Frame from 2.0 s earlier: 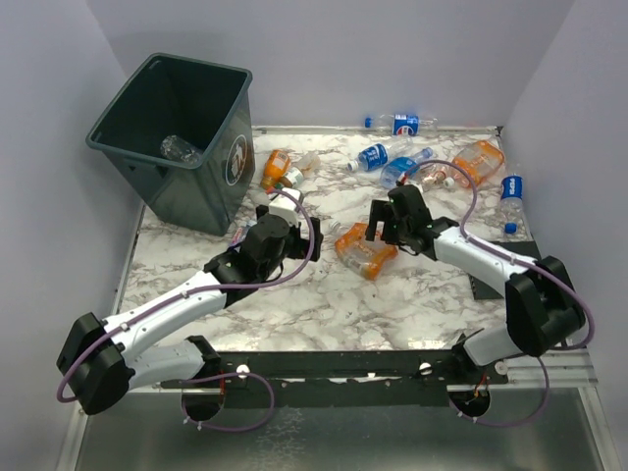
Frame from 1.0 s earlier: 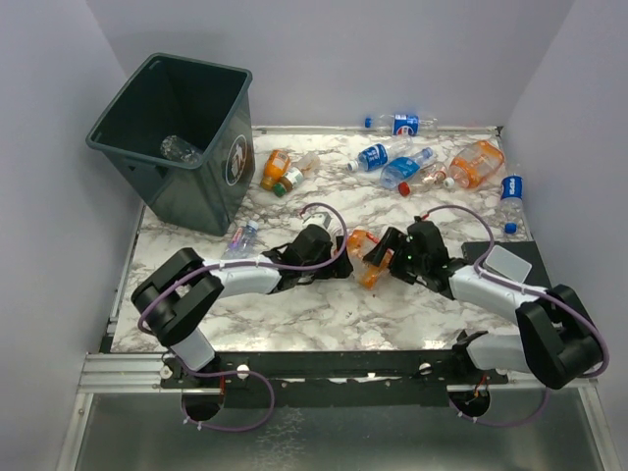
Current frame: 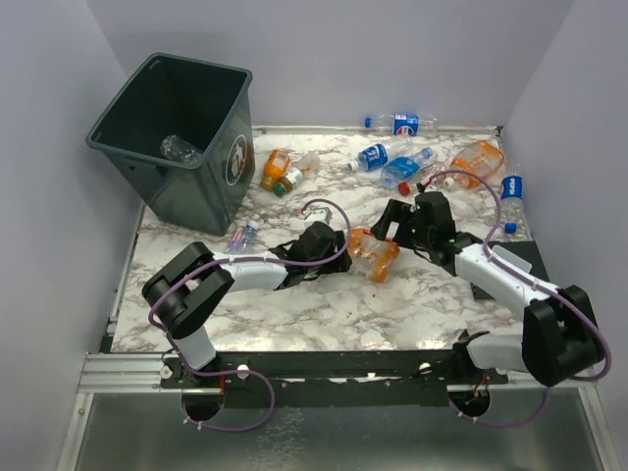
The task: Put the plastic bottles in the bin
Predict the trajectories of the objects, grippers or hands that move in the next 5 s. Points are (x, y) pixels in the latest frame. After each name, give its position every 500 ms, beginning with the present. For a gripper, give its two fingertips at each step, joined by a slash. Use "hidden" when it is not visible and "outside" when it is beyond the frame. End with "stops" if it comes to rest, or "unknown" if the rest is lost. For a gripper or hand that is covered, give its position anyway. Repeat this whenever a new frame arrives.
large crushed orange-label bottle: (370, 255) (369, 258) (365, 263) (364, 263) (363, 263) (360, 263) (357, 263) (350, 265) (353, 250) (361, 241) (368, 240)
robot's left gripper: (328, 262)/(350, 261) (321, 260)/(345, 260) (322, 247)/(349, 246) (320, 268)/(346, 262) (323, 271)/(345, 266) (320, 270)/(341, 265) (315, 271)/(336, 266) (314, 271)/(335, 266) (303, 272)/(330, 267) (305, 187)/(333, 190) (368, 180)/(391, 194)
robot's right gripper: (373, 229)/(401, 237) (370, 244)/(389, 253) (374, 255)/(393, 270) (370, 248)/(394, 259) (366, 249)/(390, 256) (361, 252)/(385, 259) (356, 258)/(377, 265) (351, 266)/(359, 271) (357, 264)/(363, 266) (380, 240)/(386, 234) (379, 242)/(386, 236)

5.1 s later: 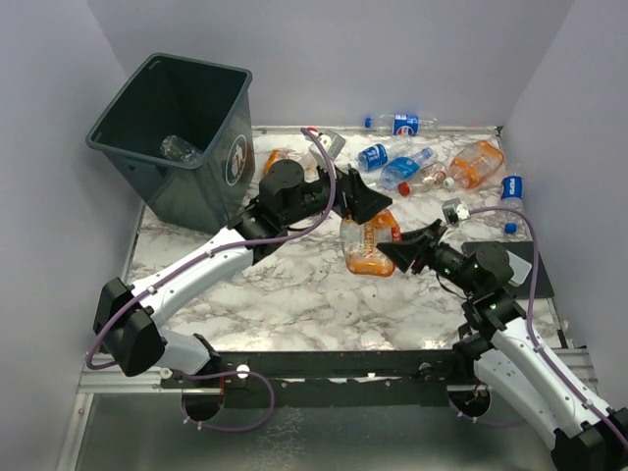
large crushed orange-label bottle: (369, 240) (368, 239) (333, 174) (250, 82) (197, 86) (188, 131) (187, 140) stops
robot's left gripper: (369, 185)/(391, 198) (372, 188)/(380, 193) (338, 143)/(349, 146) (203, 31)/(219, 27) (173, 50)/(186, 45) (163, 61)/(204, 44) (258, 53)/(308, 53) (296, 207)/(329, 222) (288, 221)/(321, 234) (290, 220)/(323, 232) (296, 226)/(328, 239)
robot's right gripper: (379, 242)/(385, 236) (378, 243)/(385, 236) (369, 244)/(384, 233) (367, 256)/(377, 251) (370, 266)/(381, 265) (368, 269)/(383, 270) (377, 243)/(396, 248) (418, 212)/(447, 229) (482, 202)/(507, 226) (511, 198)/(535, 222) (503, 198)/(528, 220)

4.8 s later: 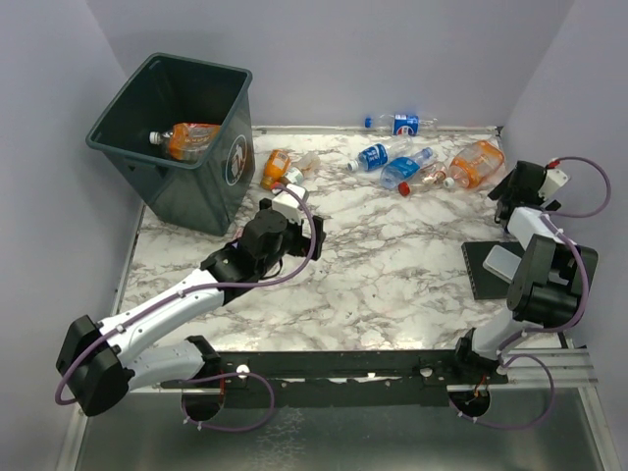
clear Pepsi bottle with blue cap: hidden (511, 196) (511, 196) (511, 194) (510, 179) (461, 173) (365, 205) (355, 237) (346, 266) stops
robot's left gripper: (291, 221)/(325, 234) (299, 230)/(331, 243) (301, 231)/(333, 245) (302, 232)/(333, 246) (302, 231)/(334, 245) (299, 226)/(332, 240) (276, 217)/(312, 227) (288, 224)/(322, 236) (314, 204)/(347, 217) (334, 195)/(359, 205) (327, 222)/(336, 225)
robot's right gripper: (504, 197)/(529, 220) (501, 205)/(526, 224) (490, 214)/(515, 232) (492, 219)/(506, 229) (503, 206)/(512, 213) (457, 189)/(466, 195) (374, 257)/(383, 258) (362, 282)/(376, 282) (360, 282)/(377, 280) (338, 299)/(346, 298) (343, 297)/(357, 299)

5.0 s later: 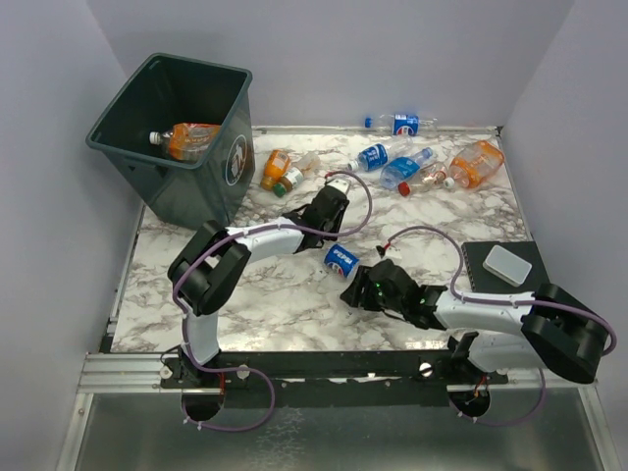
clear Pepsi bottle with blue cap: (344, 263) (343, 266) (341, 268) (341, 267) (341, 267) (341, 275) (347, 285) (344, 256) (349, 261) (351, 257) (342, 232)
robot's left gripper: (325, 225)/(334, 228) (311, 246)/(319, 247) (314, 250)/(325, 250) (281, 208)/(316, 208) (265, 215)/(300, 217) (262, 213)/(298, 214) (263, 213)/(298, 213) (292, 190)/(323, 202) (344, 197)/(365, 213) (357, 210)/(363, 215) (346, 199)/(353, 204)
robot's right gripper: (342, 295)/(358, 297) (346, 266)/(365, 276) (340, 254)/(362, 263) (352, 245)/(379, 251) (342, 249)/(369, 263) (331, 260)/(359, 273) (343, 277)/(360, 281) (332, 263)/(343, 253) (337, 268)/(345, 255) (339, 266)/(347, 254) (334, 268)/(353, 242)

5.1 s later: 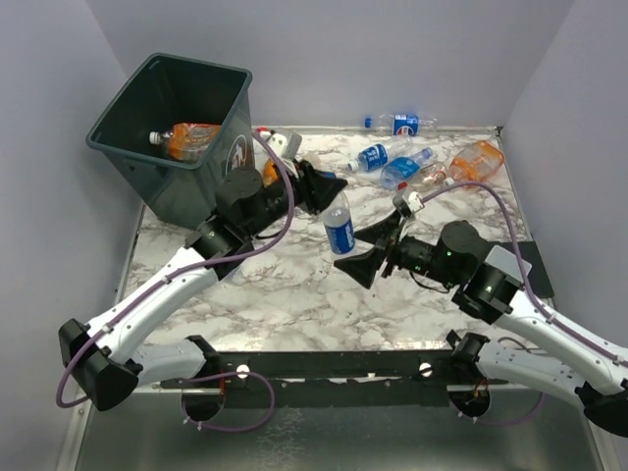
clear Pepsi bottle with blue cap: (338, 223) (259, 150) (189, 89) (183, 115) (177, 151) stops
robot's left gripper: (335, 173)/(344, 178) (240, 38)/(257, 39) (180, 47)/(195, 45) (159, 71)/(198, 61) (208, 63)/(257, 60) (259, 182)/(297, 187) (251, 210)/(286, 207) (261, 208)/(294, 205) (264, 212)/(297, 209) stops
robot's right gripper: (335, 262)/(353, 235) (361, 258)/(375, 228) (352, 265)/(373, 253) (356, 257)/(380, 252) (363, 242)/(391, 234) (371, 228)/(405, 230) (432, 190)/(454, 214) (453, 179)/(467, 205) (454, 171)/(462, 192) (449, 182)/(454, 195) (455, 180)/(456, 184)

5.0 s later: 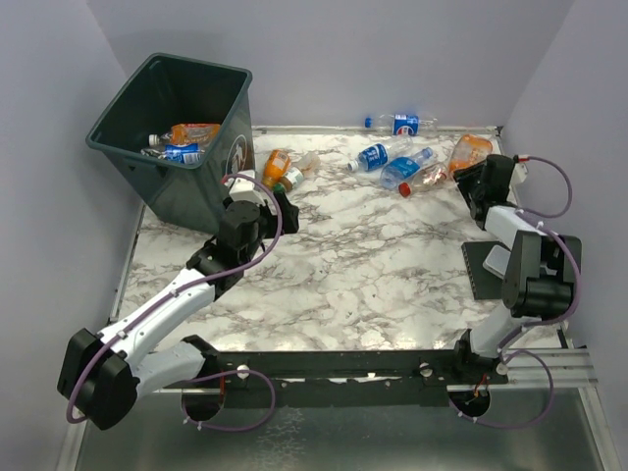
large orange-label bottle: (468, 159) (468, 159) (468, 159) (471, 160) (468, 142) (382, 177) (349, 208) (349, 226) (349, 243) (349, 261) (349, 272)
robot's left gripper: (264, 211)/(297, 208) (263, 212)/(296, 208) (265, 215)/(298, 212) (266, 216)/(299, 213) (267, 216)/(299, 213) (259, 209)/(293, 206) (269, 208)/(302, 212) (290, 212)/(322, 218) (315, 220)/(346, 229) (313, 229)/(340, 234) (315, 251)/(340, 255)
robot's right gripper: (456, 172)/(462, 183) (451, 175)/(466, 195) (456, 179)/(467, 193) (457, 182)/(466, 191) (461, 180)/(467, 187) (384, 187)/(392, 188) (362, 293)/(370, 291) (360, 298)/(381, 294) (356, 308)/(367, 308) (344, 327)/(354, 326) (347, 298)/(370, 302)

